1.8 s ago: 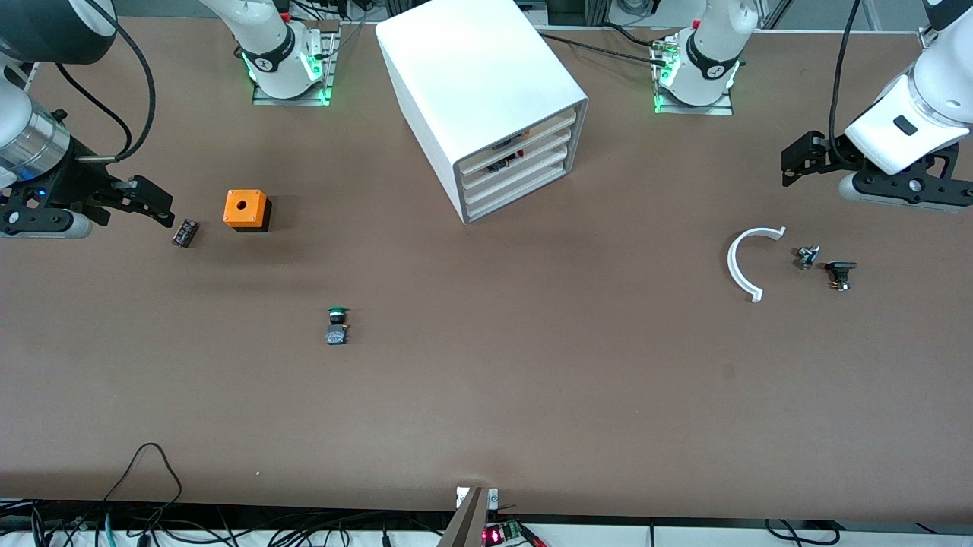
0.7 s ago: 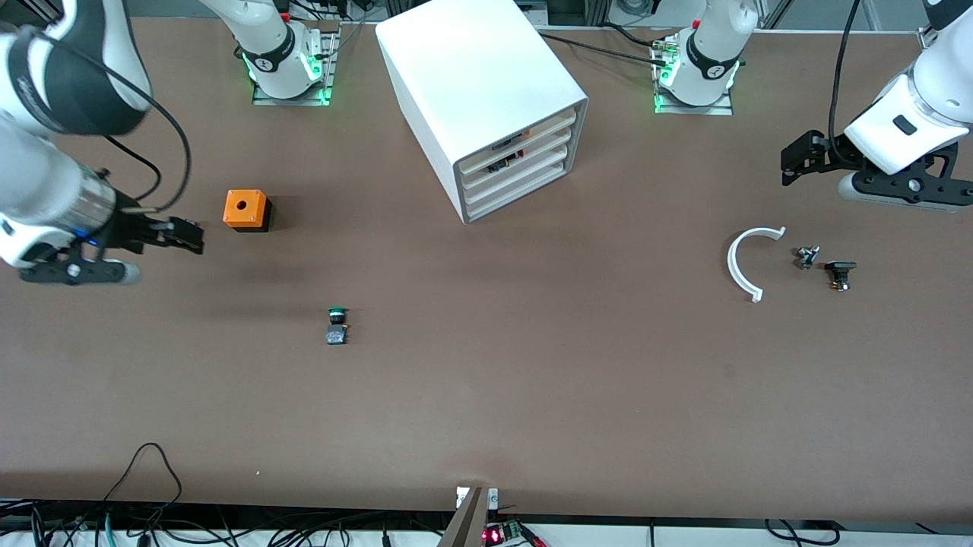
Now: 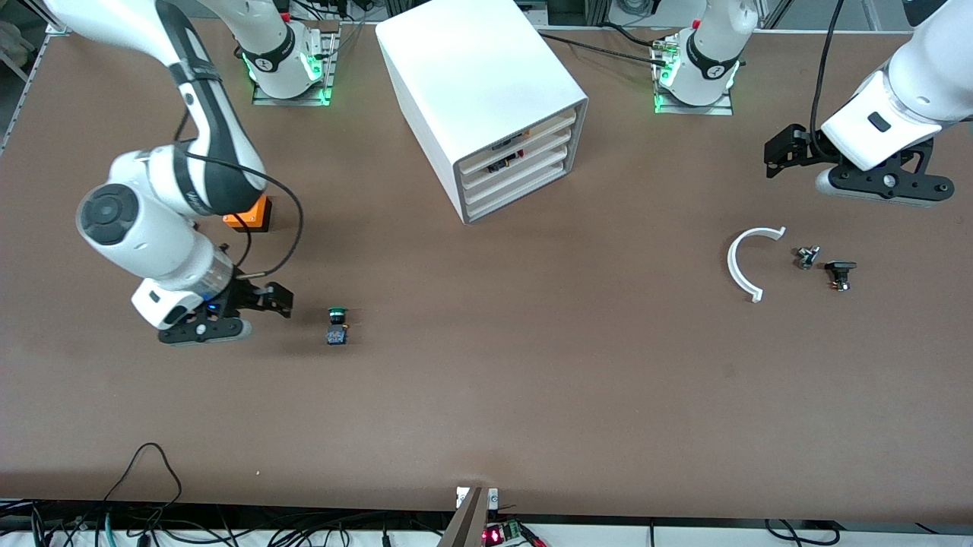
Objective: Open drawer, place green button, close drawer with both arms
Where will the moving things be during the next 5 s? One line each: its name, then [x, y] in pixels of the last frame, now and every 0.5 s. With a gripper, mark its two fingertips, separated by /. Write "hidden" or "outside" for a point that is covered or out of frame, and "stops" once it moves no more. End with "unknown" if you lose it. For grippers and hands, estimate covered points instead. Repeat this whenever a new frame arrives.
green push button: [338, 325] [338, 325] [338, 325] [338, 325] [338, 325] [336, 325] [328, 318] [347, 299] [372, 280] [404, 258] [455, 235]
white drawer: [496, 153] [496, 153] [496, 153] [496, 153] [496, 153] [496, 153] [496, 153] [496, 153] [496, 153] [498, 156] [509, 173]
robot's left gripper: [770, 172]/[832, 180] [729, 165]/[786, 177] [631, 166]/[673, 186] [596, 176]/[624, 201] [579, 182]/[595, 205] [565, 178]/[574, 197] [547, 167]/[553, 182] [541, 166]/[546, 181] [530, 165]/[531, 168] [532, 166]/[533, 169] [553, 200]/[554, 203]
robot's right gripper: [238, 319]/[285, 314] [281, 331]/[323, 325] [308, 331]/[348, 324] [318, 331]/[351, 325] [326, 332]/[345, 328] [323, 332]/[342, 330] [319, 320]/[339, 322] [328, 297]/[349, 303] [352, 273]/[372, 285] [390, 250]/[405, 268] [447, 229]/[462, 247]

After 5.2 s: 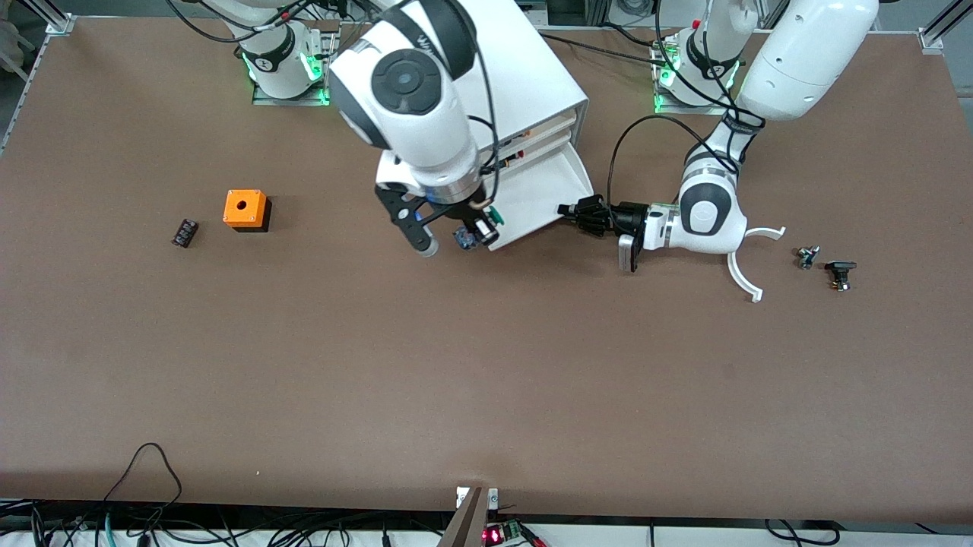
green push button: [479, 228] [515, 228] [538, 225] [541, 223] [541, 225] [541, 225] [541, 225] [541, 225] [541, 225] [541, 225] [537, 217]
robot's left gripper: [558, 211]/[559, 215] [566, 222]/[569, 231] [592, 228]/[603, 242] [654, 221]/[674, 237] [708, 216]/[743, 235] [731, 213]/[783, 222] [731, 243]/[788, 249] [652, 275]/[698, 261] [571, 260]/[610, 244] [552, 252]/[587, 237] [541, 238]/[576, 224]
robot's right gripper: [471, 224]/[485, 241] [511, 224]/[523, 241] [533, 220]/[543, 236] [534, 214]/[545, 231] [521, 223]/[545, 254] [458, 261]/[498, 285] [344, 294]/[392, 309] [258, 311]/[311, 319] [185, 287]/[240, 294] [152, 248]/[208, 254] [133, 212]/[192, 217]

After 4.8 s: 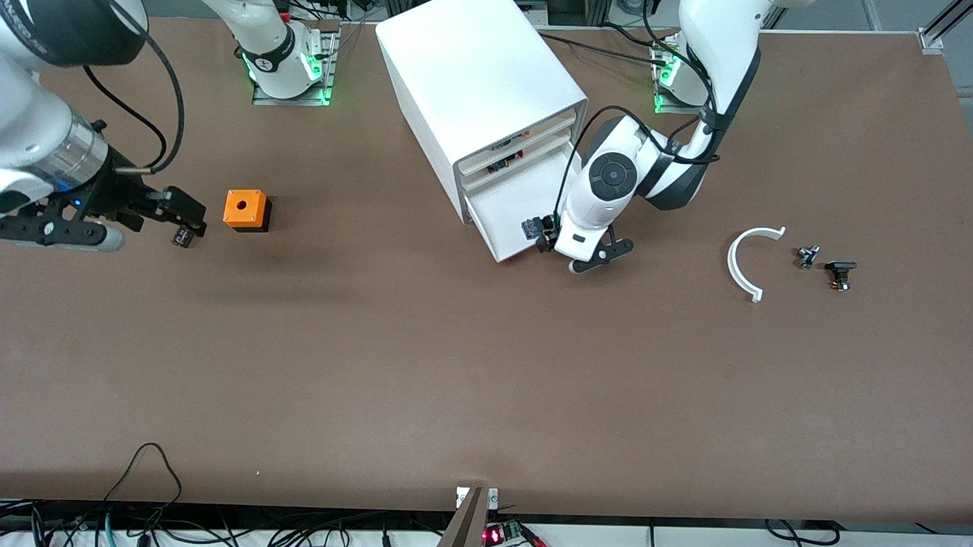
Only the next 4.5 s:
green push button: [541, 225] [528, 202] [515, 181] [511, 175] stops
white drawer: [526, 196] [511, 174] [498, 158] stops
robot's left gripper: [547, 246]/[583, 231] [532, 221]/[568, 209] [518, 199]/[553, 186] [513, 191]/[548, 177] [522, 189]/[559, 175] [601, 206]/[650, 200] [670, 228]/[728, 235] [736, 224]/[798, 237] [802, 207]/[864, 219] [809, 186]/[871, 197]
robot's right gripper: [141, 225]/[199, 230] [123, 194]/[183, 199] [98, 183]/[158, 190] [94, 178]/[153, 185] [92, 187]/[153, 193] stops

